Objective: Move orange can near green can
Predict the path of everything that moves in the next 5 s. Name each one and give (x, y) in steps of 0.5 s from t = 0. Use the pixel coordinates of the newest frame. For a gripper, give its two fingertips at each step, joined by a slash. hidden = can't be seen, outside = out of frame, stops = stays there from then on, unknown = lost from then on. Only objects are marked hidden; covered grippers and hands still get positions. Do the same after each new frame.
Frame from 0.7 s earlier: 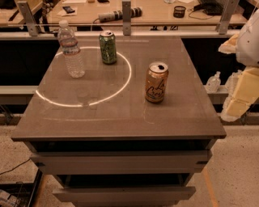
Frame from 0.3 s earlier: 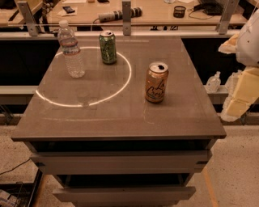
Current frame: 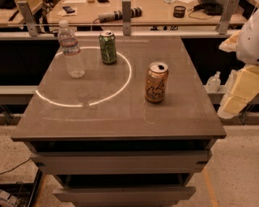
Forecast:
orange LaCroix can: (157, 82) (157, 82) (157, 82) (157, 82) (157, 82) (157, 82) (155, 83) (153, 82) (153, 76) (151, 57) (146, 39)
robot gripper with yellow fingers: (223, 115)/(227, 87) (201, 106)/(210, 82) (178, 98)/(187, 78) (157, 92)/(166, 75) (144, 89)/(153, 72) (142, 94)/(152, 76) (142, 92)/(150, 78) (143, 87)/(148, 77) (143, 79)/(148, 70) (140, 59)/(146, 52) (136, 39)/(142, 33)

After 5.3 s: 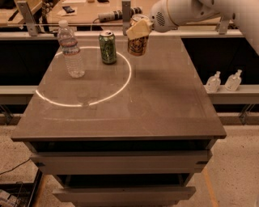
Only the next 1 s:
orange LaCroix can: (138, 36) (124, 40) (116, 50)
robot gripper with yellow fingers: (128, 34)/(134, 29) (114, 40)/(120, 34) (106, 50)/(112, 43)

